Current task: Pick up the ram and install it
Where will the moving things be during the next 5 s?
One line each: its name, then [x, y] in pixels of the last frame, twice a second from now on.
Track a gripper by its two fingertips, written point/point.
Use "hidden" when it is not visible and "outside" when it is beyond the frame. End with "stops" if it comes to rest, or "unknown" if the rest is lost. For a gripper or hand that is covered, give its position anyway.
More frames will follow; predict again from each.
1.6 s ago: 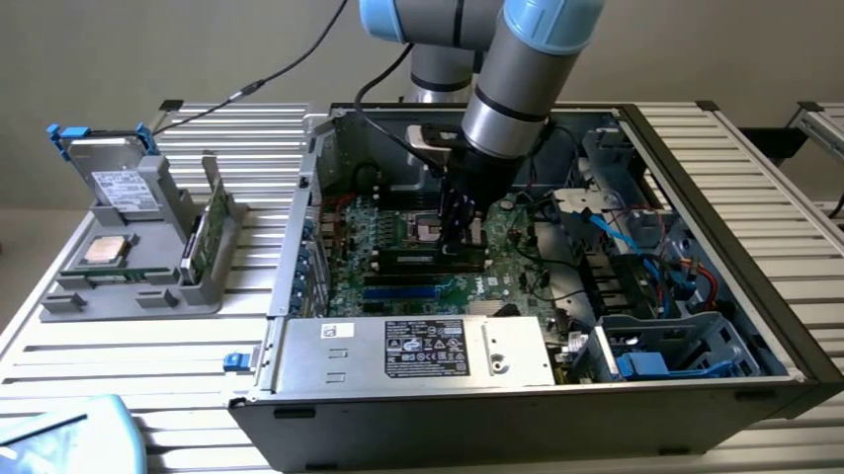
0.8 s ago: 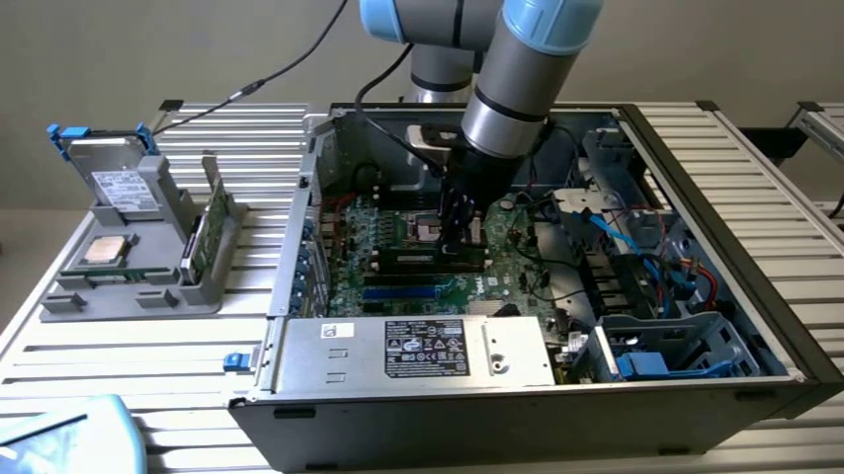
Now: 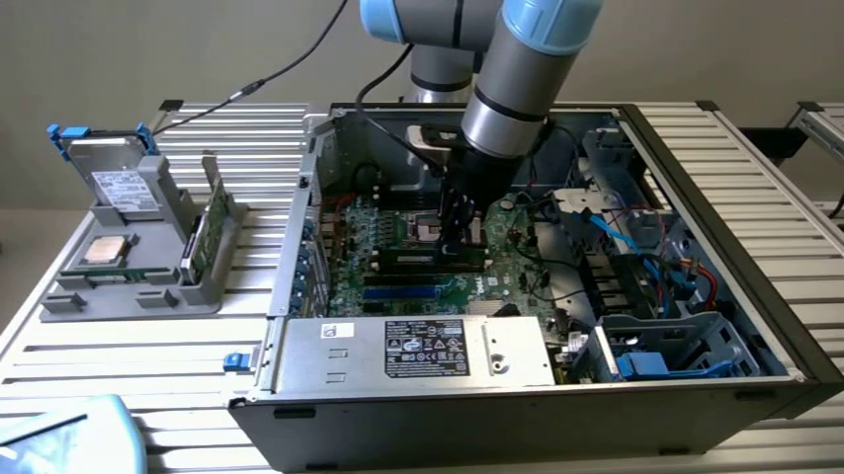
gripper: [441, 257]/[441, 259] [441, 257]/[442, 260] [441, 258]/[442, 260] [441, 257]/[442, 259] [441, 257]/[441, 260] [440, 258]/[441, 260] [440, 258]/[441, 260] [439, 251]/[443, 267] [436, 243]/[443, 269] [430, 239]/[437, 265] [428, 236]/[434, 263]

